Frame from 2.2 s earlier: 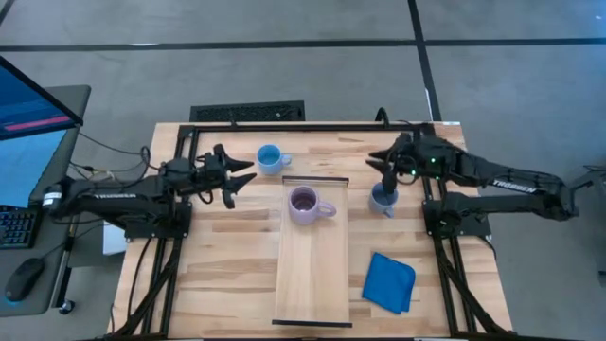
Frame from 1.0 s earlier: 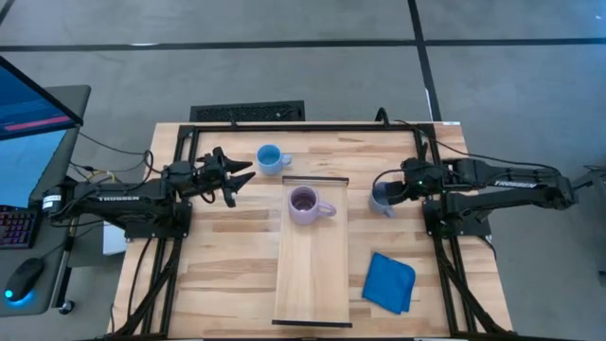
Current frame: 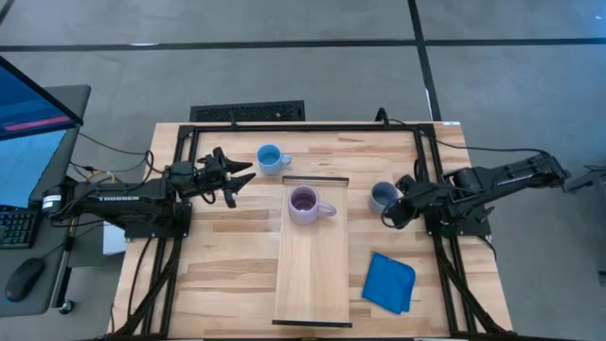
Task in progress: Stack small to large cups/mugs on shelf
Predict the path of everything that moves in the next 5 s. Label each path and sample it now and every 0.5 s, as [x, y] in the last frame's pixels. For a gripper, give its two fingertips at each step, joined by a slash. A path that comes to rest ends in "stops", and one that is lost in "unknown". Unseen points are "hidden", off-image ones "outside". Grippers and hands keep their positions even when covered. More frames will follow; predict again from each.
robot's right gripper: [384, 216]/[386, 215] [384, 217]/[387, 215] [383, 219]/[388, 215] [385, 220]/[391, 214] [391, 218]/[399, 213] [386, 218]/[395, 212] [382, 212]/[391, 207] [383, 211]/[390, 207] [385, 210]/[388, 208] [386, 208]/[388, 206] [388, 204]/[391, 202]

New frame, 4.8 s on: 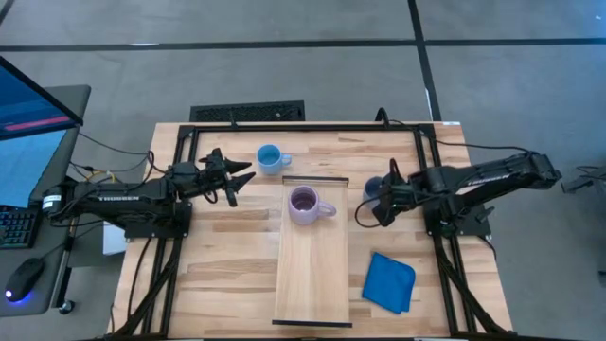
gray-blue mug: [378, 194] [382, 190] [383, 190] [371, 212] [359, 233] [335, 241] [309, 245] [302, 246] stops
robot's right gripper: [385, 206]/[387, 204] [391, 202]/[393, 199] [398, 203]/[400, 200] [397, 223]/[398, 219] [380, 244]/[380, 239] [349, 247]/[349, 242] [327, 254]/[327, 249] [322, 251]/[322, 247] stops

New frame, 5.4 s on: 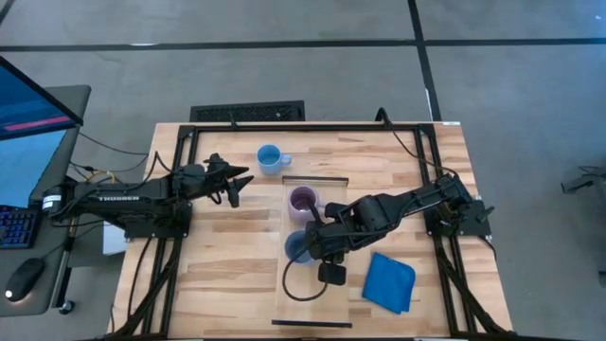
robot's right gripper: [322, 255]/[322, 247] [322, 255]/[323, 248] [323, 257]/[324, 249] [325, 256]/[326, 249] [325, 259]/[326, 246] [321, 259]/[322, 245] [322, 259]/[323, 245] [325, 258]/[326, 242] [327, 257]/[328, 241] [329, 226]/[332, 209] [351, 173]/[357, 159]

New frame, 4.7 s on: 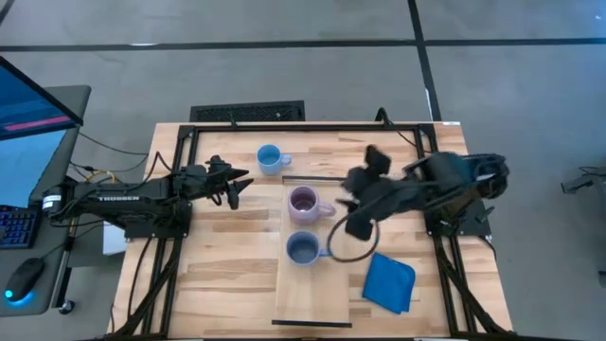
robot's left gripper: [249, 172]/[253, 179] [250, 170]/[254, 177] [246, 162]/[251, 168] [245, 160]/[250, 166] [245, 159]/[250, 164] [245, 151]/[251, 158] [250, 142]/[257, 150] [248, 143]/[254, 151] [258, 155]/[260, 164] [261, 158]/[262, 167] [264, 161]/[265, 171]
robot's right gripper: [338, 201]/[342, 185] [359, 159]/[365, 147] [369, 140]/[375, 130] [366, 142]/[371, 134] [370, 136]/[375, 129] stops

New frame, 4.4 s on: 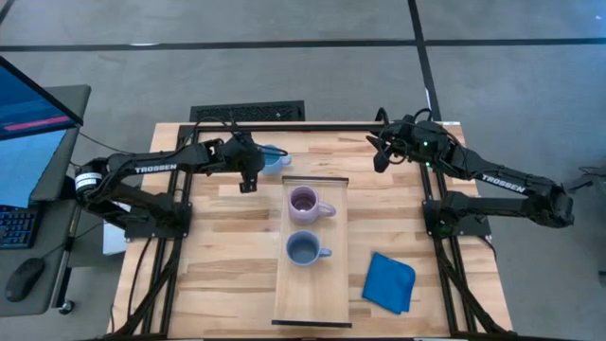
small light blue mug: [271, 160] [270, 160] [270, 160] [269, 160] [266, 165] [261, 187] [257, 209] [253, 224] [252, 230] [251, 237] [251, 237]
robot's left gripper: [261, 158]/[262, 167] [264, 161]/[264, 170] [265, 163]/[265, 172] [265, 166]/[265, 168] [262, 170]/[262, 170] [259, 183]/[259, 183] [252, 210]/[252, 210] [249, 231]/[249, 232] [249, 237]/[249, 237] [245, 246]/[245, 247] [243, 238]/[244, 244]

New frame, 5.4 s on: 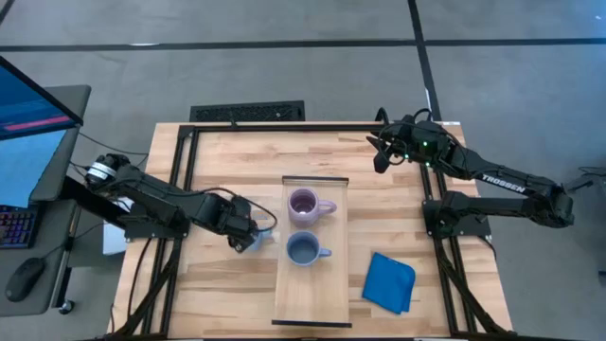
small light blue mug: [251, 237] [251, 236] [251, 236] [251, 236] [251, 236] [251, 237] [249, 238] [245, 241] [245, 241] [243, 243] [237, 247]
robot's left gripper: [233, 222]/[239, 231] [233, 226]/[242, 232] [239, 227]/[248, 234] [238, 227]/[247, 234] [229, 226]/[238, 232] [228, 230]/[237, 237] [234, 230]/[235, 232] [234, 231]/[234, 231] [234, 231]/[234, 231] [232, 233]/[232, 233] [225, 234]/[225, 234]

